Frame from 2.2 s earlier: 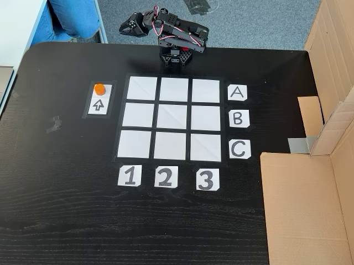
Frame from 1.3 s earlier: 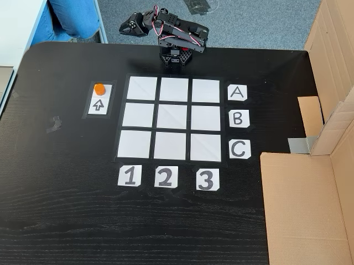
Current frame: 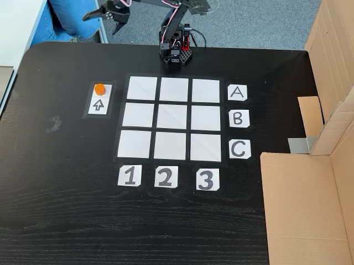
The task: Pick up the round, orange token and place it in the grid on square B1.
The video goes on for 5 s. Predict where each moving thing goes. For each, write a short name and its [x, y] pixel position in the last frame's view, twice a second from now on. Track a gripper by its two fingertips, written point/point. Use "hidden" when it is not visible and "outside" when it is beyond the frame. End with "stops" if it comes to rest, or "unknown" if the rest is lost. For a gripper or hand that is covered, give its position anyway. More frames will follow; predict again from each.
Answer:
round orange token: [100, 89] [100, 89] [100, 89] [100, 89] [100, 89] [100, 89] [98, 86] [98, 77] [103, 62] [121, 78] [130, 92]
gripper: [113, 34]/[112, 16] [109, 49]/[104, 31] [110, 64]/[103, 47] [108, 75]/[101, 58] [110, 85]/[102, 68] [109, 88]/[101, 71] [107, 91]/[105, 87] [94, 76]/[92, 71] [109, 66]/[105, 62] [135, 80]/[130, 77] [138, 94]/[133, 91]

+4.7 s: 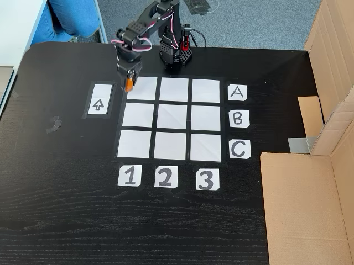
round orange token: [128, 84] [132, 97] [137, 108] stops
gripper: [136, 85]/[131, 82] [140, 98]/[135, 95] [144, 107]/[139, 104] [147, 110]/[141, 108] [143, 105]/[125, 94] [107, 71]/[96, 52] [111, 27]/[111, 27] [119, 30]/[119, 30] stops

